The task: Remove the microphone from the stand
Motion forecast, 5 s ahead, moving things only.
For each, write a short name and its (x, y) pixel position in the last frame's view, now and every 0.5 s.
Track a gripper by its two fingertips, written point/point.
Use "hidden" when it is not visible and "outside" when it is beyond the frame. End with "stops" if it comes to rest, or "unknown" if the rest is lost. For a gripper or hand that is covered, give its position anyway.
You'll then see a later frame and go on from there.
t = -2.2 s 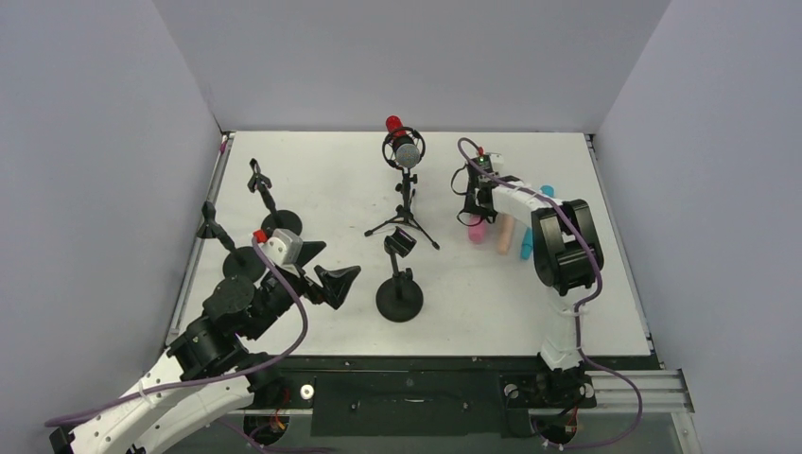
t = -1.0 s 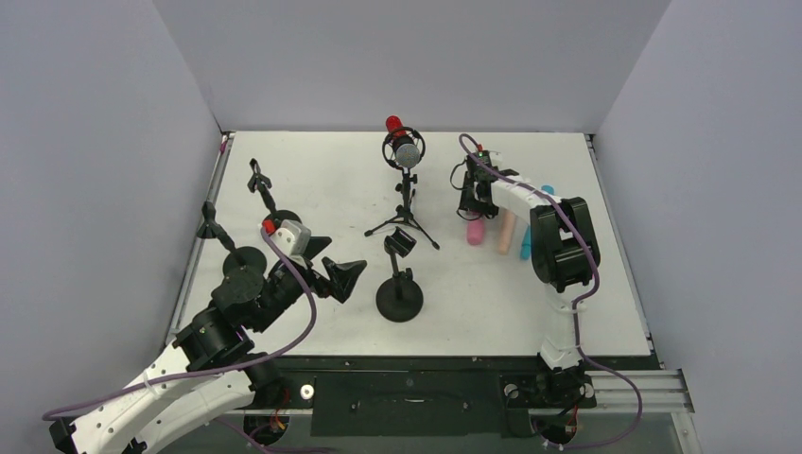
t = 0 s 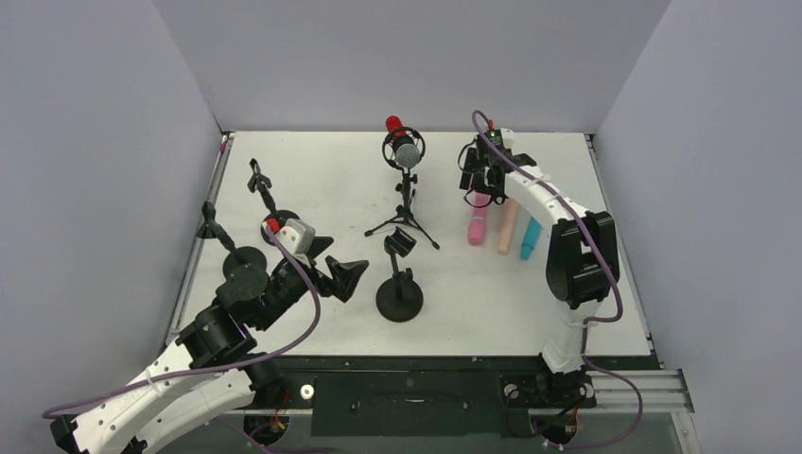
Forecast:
robot's left gripper: (337, 241)/(369, 261) (337, 239)/(370, 259) (345, 244)/(376, 263) (369, 252)/(397, 272) (382, 236)/(408, 261) (393, 237)/(410, 256) (397, 237)/(407, 248) (401, 239)/(405, 244) (398, 236)/(401, 241) stops
robot's right gripper: (469, 186)/(491, 192) (479, 167)/(503, 174) (465, 198)/(489, 203) (448, 222)/(470, 224) (427, 248)/(444, 251) (422, 250)/(437, 255) (415, 261)/(429, 265) (408, 267)/(417, 271) (405, 265)/(410, 267) (408, 272)/(414, 273) (404, 281)/(407, 280)

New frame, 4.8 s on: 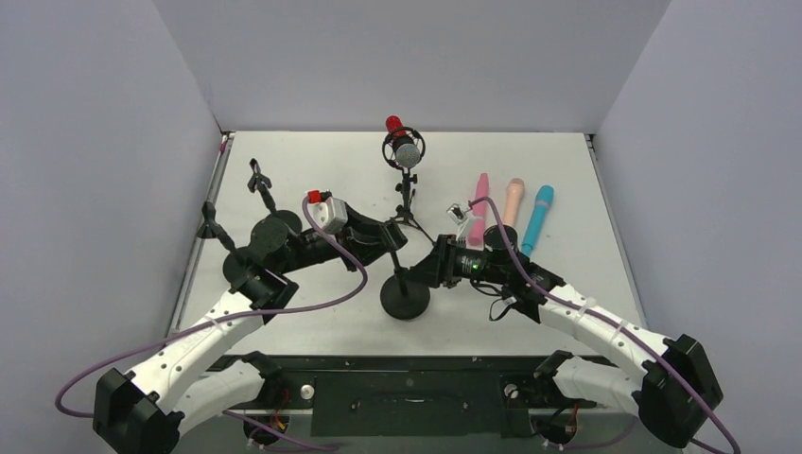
robot's left gripper: (400, 233)/(401, 239) (400, 231)/(401, 237) (406, 222)/(408, 227) (407, 222)/(408, 227) (411, 235)/(411, 241) (414, 241)/(413, 247) (416, 229)/(416, 235) (414, 217)/(415, 221) (416, 224)/(416, 229) (419, 229)/(420, 234) (421, 222)/(422, 227)
robot's right gripper: (405, 276)/(410, 276) (406, 280)/(407, 279) (415, 280)/(415, 280) (420, 266)/(434, 258) (402, 295)/(408, 286) (404, 298)/(405, 296) (404, 291)/(406, 288) (405, 281)/(414, 273) (408, 285)/(422, 271) (400, 293)/(407, 285) (402, 289)/(409, 283)

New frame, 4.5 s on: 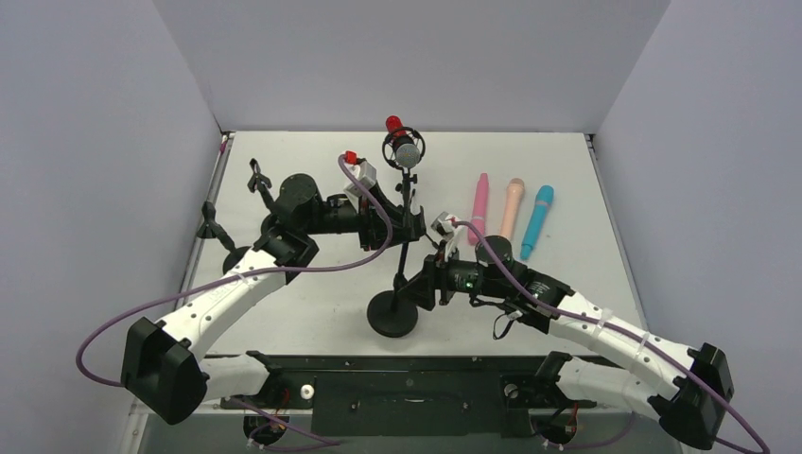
black round-base microphone stand: (397, 278) (400, 272) (402, 273) (402, 275) (410, 272) (410, 269) (398, 264) stops
robot's left gripper: (419, 229)/(420, 234) (421, 222)/(422, 226) (424, 215)/(425, 219) (429, 215)/(431, 217) (425, 209)/(427, 211) (417, 202)/(419, 205) (417, 194)/(418, 197) (415, 191)/(416, 195) (414, 200)/(415, 205) stops
robot's right gripper: (399, 294)/(407, 286) (403, 288)/(408, 283) (409, 284)/(411, 282) (407, 287)/(409, 285) (407, 279)/(424, 263) (411, 272)/(423, 266) (400, 256)/(405, 259) (399, 261)/(404, 265) stops

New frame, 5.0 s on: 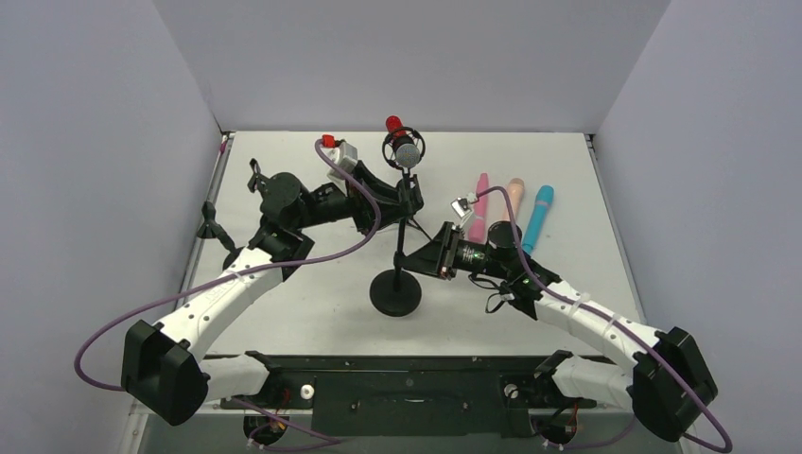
black round-base microphone stand: (399, 260) (409, 270) (409, 274) (412, 273) (415, 262) (420, 252) (421, 245) (424, 247) (424, 247) (419, 248) (411, 259)
robot's left gripper: (415, 202)/(416, 207) (414, 205)/(416, 208) (417, 207)/(420, 209) (415, 207)/(419, 208) (410, 196)/(414, 198) (404, 188)/(408, 190) (408, 181)/(412, 183) (410, 184)/(414, 186) (410, 183)/(414, 185) (410, 184)/(414, 187) (410, 197)/(414, 200)
robot's right gripper: (401, 264)/(402, 266) (407, 273)/(411, 272) (410, 278)/(414, 275) (412, 277)/(428, 265) (426, 260)/(442, 258) (427, 244)/(426, 256) (431, 238)/(425, 253) (427, 239)/(422, 253) (422, 244)/(420, 249) (412, 247)/(414, 251) (405, 265)/(412, 263)

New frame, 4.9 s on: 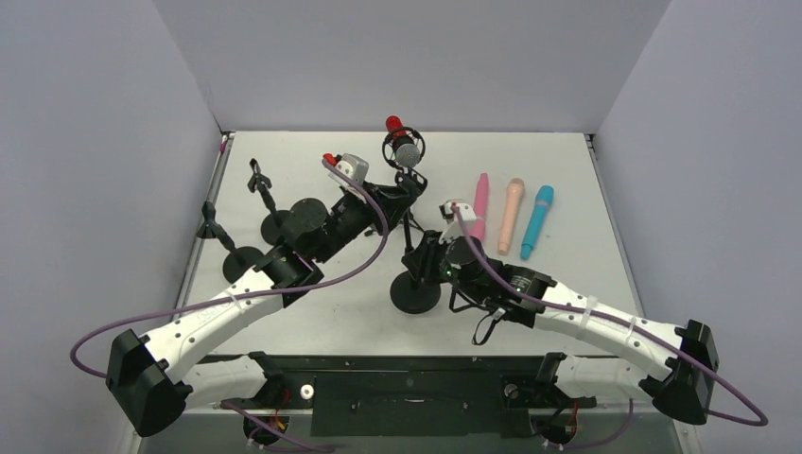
black round-base microphone stand: (412, 257) (409, 264) (406, 271) (405, 277) (405, 284) (407, 296) (407, 300) (384, 291) (343, 263) (317, 243) (316, 240)
robot's left gripper: (410, 191)/(414, 194) (411, 202)/(415, 204) (408, 213)/(412, 216) (408, 225)/(413, 229) (401, 243)/(406, 247) (411, 267)/(416, 271) (412, 274)/(416, 278) (387, 263)/(392, 266) (333, 232)/(339, 232) (303, 211)/(309, 210) (303, 210)/(308, 209)
robot's right gripper: (405, 259)/(411, 259) (404, 271)/(419, 262) (438, 246)/(461, 238) (452, 241)/(473, 239) (447, 243)/(467, 241) stops

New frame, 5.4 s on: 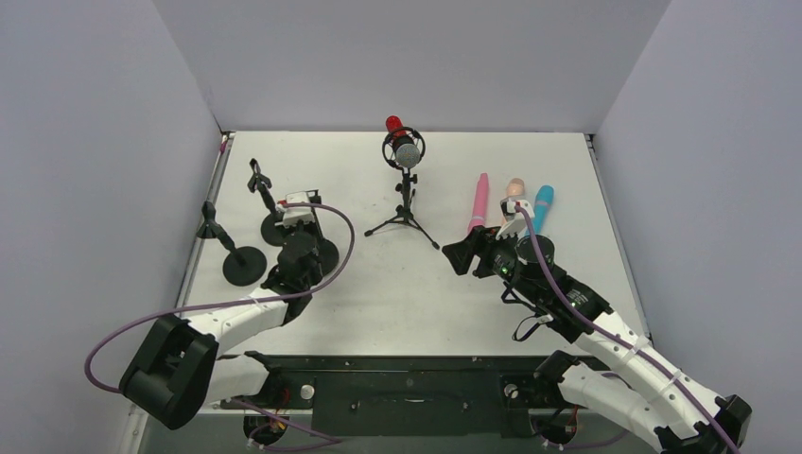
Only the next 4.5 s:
robot's left gripper: (299, 212)/(307, 211) (280, 216)/(316, 206) (273, 216)/(310, 205) (267, 218)/(305, 207) (254, 208)/(295, 196) (266, 168)/(310, 163) (331, 151)/(370, 160) (350, 153)/(385, 166) (358, 140)/(384, 152) (373, 125)/(386, 135)
robot's right gripper: (445, 248)/(465, 245) (445, 248)/(465, 245) (444, 248)/(465, 246) (443, 248)/(465, 245) (441, 248)/(466, 245) (443, 247)/(467, 245) (448, 244)/(473, 242) (447, 221)/(474, 222) (448, 224)/(474, 225) (452, 231)/(478, 232)

